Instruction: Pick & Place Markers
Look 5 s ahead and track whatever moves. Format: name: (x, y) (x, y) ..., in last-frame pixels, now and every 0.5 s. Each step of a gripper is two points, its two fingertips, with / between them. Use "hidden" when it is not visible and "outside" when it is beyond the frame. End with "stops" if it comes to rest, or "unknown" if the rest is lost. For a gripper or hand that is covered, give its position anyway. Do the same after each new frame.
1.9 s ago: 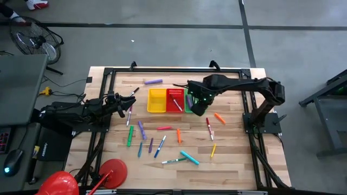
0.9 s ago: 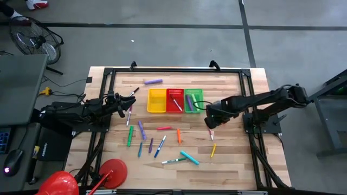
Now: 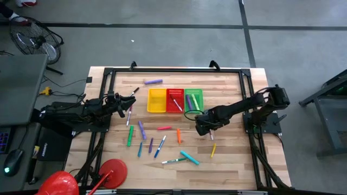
red-capped white marker: (210, 129) (210, 129) (211, 129) (210, 129) (209, 129) (202, 123) (190, 107) (180, 101) (178, 100) stops
robot's right gripper: (207, 131)/(213, 128) (207, 129)/(212, 127) (208, 129)/(210, 128) (209, 130)/(210, 129) (206, 130)/(207, 130) (199, 122)/(200, 122) (188, 106)/(189, 105) (176, 98)/(176, 98) stops

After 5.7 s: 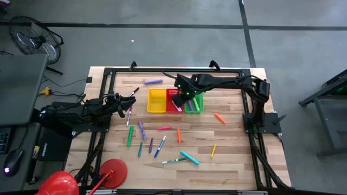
orange marker: (220, 118) (220, 118) (220, 118) (220, 118) (220, 118) (220, 118) (219, 118) (217, 119) (213, 120) (210, 120) (195, 113)
robot's right gripper: (181, 101)/(184, 99) (197, 110)/(200, 107) (212, 120)/(216, 117) (219, 122)/(223, 118) (218, 121)/(222, 118) (218, 123)/(222, 120) (219, 122)/(220, 122) (218, 121)/(218, 121) (212, 121)/(212, 121) (211, 123)/(212, 122) (195, 117)/(196, 116)

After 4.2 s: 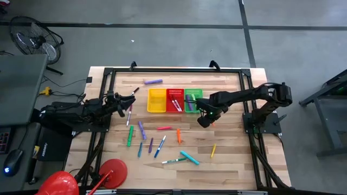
orange marker: (210, 120) (209, 120) (186, 109) (172, 96) (168, 91) (168, 89) (168, 89) (168, 89) (168, 89) (168, 90) hidden
robot's left gripper: (135, 96)/(136, 98) (136, 98)/(136, 101) (138, 96)/(139, 99) (149, 91)/(151, 98) (162, 85)/(162, 92) (168, 83)/(168, 89) (172, 82)/(171, 87) (173, 87)/(172, 90) stops
robot's right gripper: (210, 122)/(210, 121) (209, 123)/(209, 122) (185, 111)/(185, 111) (172, 99)/(172, 98) (168, 93)/(168, 92) (168, 91)/(169, 90) (168, 92)/(168, 91) (168, 93)/(168, 92) (169, 93)/(169, 92) (169, 93)/(169, 92) (170, 96)/(171, 92)

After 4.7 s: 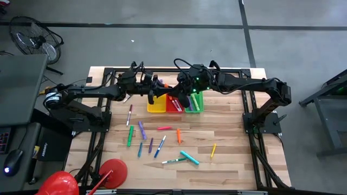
orange marker: (168, 90) hidden hidden hidden (154, 100) (155, 101) (158, 102) (161, 104) stops
robot's left gripper: (173, 89)/(173, 90) (173, 89)/(173, 90) (171, 88)/(172, 89) (161, 89)/(162, 89) (155, 94)/(156, 94) (155, 96)/(157, 96) (155, 96)/(157, 96) (161, 89)/(165, 90) (162, 84)/(165, 87) (157, 88)/(160, 91) (155, 90)/(157, 94)
robot's right gripper: (169, 94)/(170, 92) (173, 97)/(175, 92) (192, 88)/(195, 82) (202, 85)/(206, 79) (203, 83)/(207, 78) (202, 83)/(207, 78) (202, 83)/(207, 78) (204, 84)/(208, 79) (203, 90)/(208, 86) (201, 114)/(205, 111) (202, 124)/(207, 122)

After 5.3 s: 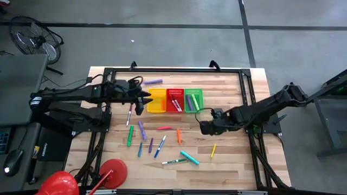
yellow marker: (213, 151) (213, 151) hidden hidden hidden hidden hidden hidden (206, 124) (205, 104) (189, 93)
robot's left gripper: (151, 95)/(152, 100) (144, 100)/(145, 105) (143, 101)/(144, 106) (143, 102)/(144, 107) (143, 102)/(144, 107) (143, 102)/(144, 107) (143, 102)/(144, 107) (143, 102)/(144, 106) (149, 101)/(150, 106) (163, 98)/(164, 103) (174, 92)/(174, 96)
robot's right gripper: (207, 130)/(214, 130) (213, 146)/(220, 146) (212, 152)/(219, 152) (210, 153)/(217, 154) (212, 154)/(214, 154) (213, 153)/(213, 153) (210, 151)/(211, 151) (208, 144)/(208, 144) (205, 120)/(206, 120) (202, 101)/(203, 101) (190, 94)/(190, 94)

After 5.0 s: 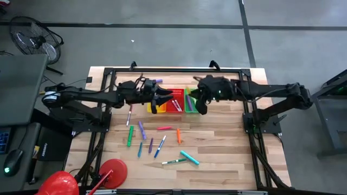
yellow marker: (189, 93) (185, 92) (184, 92) (183, 92) (183, 92) (183, 92) (183, 93) (180, 89) hidden hidden hidden
robot's left gripper: (174, 92)/(174, 96) (183, 90)/(184, 95) (188, 89)/(189, 93) (191, 90)/(191, 93) (191, 91)/(191, 92) (190, 90)/(191, 91) (190, 91)/(191, 91) (186, 86)/(186, 87) (172, 84)/(173, 84) (161, 85)/(162, 85) (161, 95)/(162, 95)
robot's right gripper: (190, 94)/(190, 94) (185, 94)/(185, 93) (185, 96)/(185, 95) (185, 96)/(185, 95) (186, 95)/(186, 94) (186, 95)/(186, 93) (188, 95)/(188, 89) (209, 84)/(211, 78) (220, 83)/(223, 78) stops

